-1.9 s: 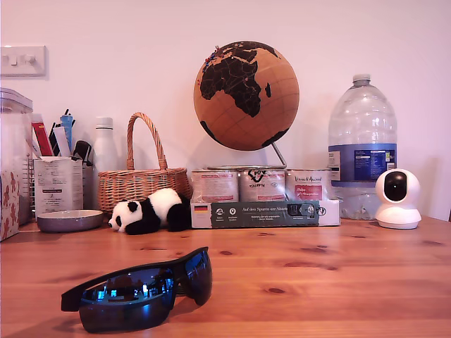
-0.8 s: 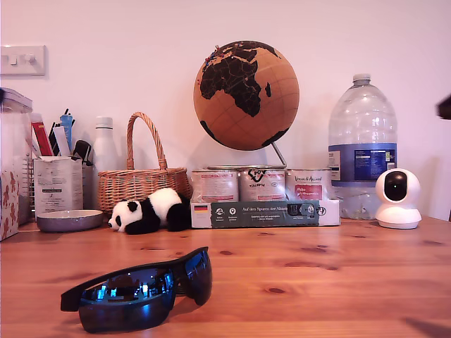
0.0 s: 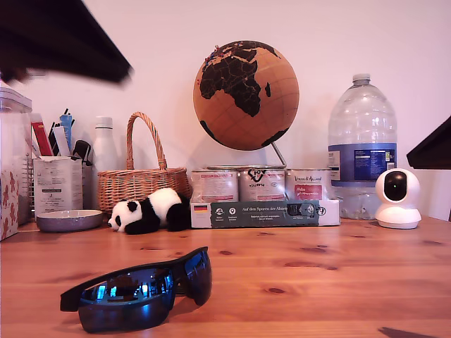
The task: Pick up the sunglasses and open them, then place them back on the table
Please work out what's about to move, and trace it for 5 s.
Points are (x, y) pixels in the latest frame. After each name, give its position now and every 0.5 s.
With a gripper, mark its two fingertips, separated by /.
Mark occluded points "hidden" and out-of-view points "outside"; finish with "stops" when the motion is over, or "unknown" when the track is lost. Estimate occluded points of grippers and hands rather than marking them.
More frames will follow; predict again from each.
black sunglasses with blue lenses: (141, 290) (141, 290) (141, 290) (141, 290) (144, 291) (148, 292) (155, 295) (184, 278) (212, 256) (234, 248) (253, 236)
robot's left gripper: (122, 75)/(123, 71) (141, 182)/(155, 172) (164, 244)/(181, 241) (165, 275)/(183, 276) (177, 282)/(194, 284) (182, 285)/(190, 286) (167, 298)/(167, 302) (175, 310)/(172, 314) (187, 251)/(182, 255) (188, 254)/(181, 259) (217, 244)/(210, 249)
robot's right gripper: (412, 163)/(412, 164) (414, 165)/(415, 165) (415, 165)/(415, 165) (415, 165)/(415, 165) (417, 165)/(418, 165) (417, 165)/(418, 166) (418, 166)/(418, 167) (420, 188)/(421, 188) (392, 173)/(393, 174) (348, 168)/(354, 171) (316, 168)/(323, 177)

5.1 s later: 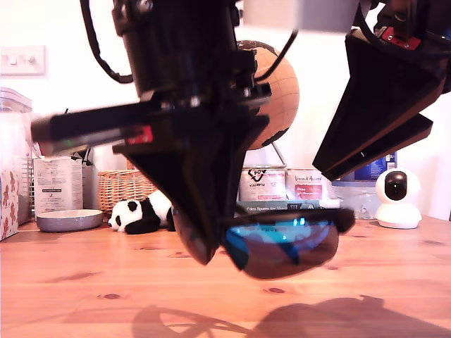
black sunglasses with blue lenses: (256, 233) (240, 224) (234, 237) (243, 208) (250, 201) (252, 202) (249, 205) (248, 206) (246, 207) (245, 203) (245, 204)
robot's left gripper: (224, 241)/(217, 246) (213, 230)/(208, 236) (191, 279)/(185, 287) (219, 233)/(215, 241) (228, 224)/(224, 232) (228, 228)/(224, 235) (224, 232)/(220, 240) (220, 237)/(215, 244) (218, 240)/(214, 248) stops
robot's right gripper: (315, 168)/(322, 176) (311, 165)/(318, 173) (284, 154)/(294, 161) (256, 148)/(266, 150) (253, 194)/(261, 188) (243, 184)/(251, 178) (253, 189)/(260, 180) (262, 185)/(269, 175) (280, 180)/(288, 170) (262, 141)/(272, 133) (264, 126)/(274, 118)

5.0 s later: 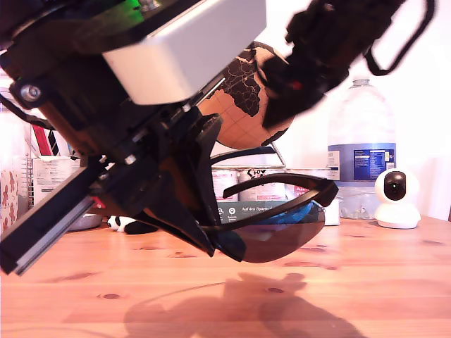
black sunglasses with blue lenses: (245, 204) (245, 206) (242, 201) (242, 198) (244, 212) (242, 213) (231, 203) (229, 197) (229, 198) (230, 203) (231, 214)
robot's left gripper: (218, 240)/(213, 248) (216, 242)/(211, 250) (215, 238)/(210, 245) (216, 237)/(211, 245) (211, 249)/(206, 256) (210, 249)/(204, 257) (197, 239)/(192, 246) (205, 232)/(200, 239) (205, 232)/(200, 239) (202, 236)/(197, 243) (191, 247)/(186, 254)
robot's right gripper: (264, 126)/(274, 118) (250, 129)/(252, 117) (241, 145)/(238, 126) (239, 142)/(237, 122) (245, 116)/(246, 95) (294, 122)/(299, 102) (295, 150)/(313, 151) (241, 130)/(269, 143) (245, 197)/(273, 198) (284, 199)/(309, 189) (329, 204)/(353, 190)

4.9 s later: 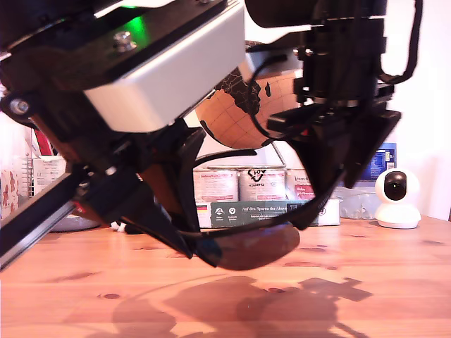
black sunglasses with blue lenses: (233, 213) (227, 222) (217, 246) (221, 257) (206, 262) (227, 261) (241, 260) (240, 263) (216, 264) (194, 250) (245, 268)
robot's left gripper: (194, 244)/(189, 250) (184, 254)/(178, 261) (170, 272)/(162, 279) (160, 281)/(152, 287) (137, 284)/(128, 290) (182, 272)/(174, 277) (181, 276)/(173, 281) (177, 280)/(169, 285) (184, 300)/(165, 310) (189, 280)/(170, 289) (191, 246)/(176, 253)
robot's right gripper: (323, 202)/(347, 189) (328, 198)/(354, 185) (292, 116)/(316, 112) (322, 131)/(322, 131) (313, 95)/(314, 95) (290, 44)/(291, 44) (347, 10)/(347, 10) (389, 102)/(389, 103) (380, 87)/(381, 87) (375, 86)/(375, 86) (369, 84)/(369, 84)

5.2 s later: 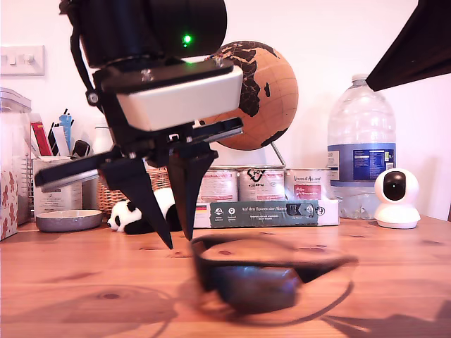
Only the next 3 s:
black sunglasses with blue lenses: (265, 275) (280, 272) stops
robot's left gripper: (190, 242)/(175, 249) (173, 226)/(173, 226) (168, 123)/(168, 123) (150, 55)/(150, 55) (69, 62)/(69, 62) outside outside
robot's right gripper: (368, 83)/(369, 84) (369, 83)/(369, 83) (361, 66)/(361, 66) (427, 75)/(428, 75) outside outside outside

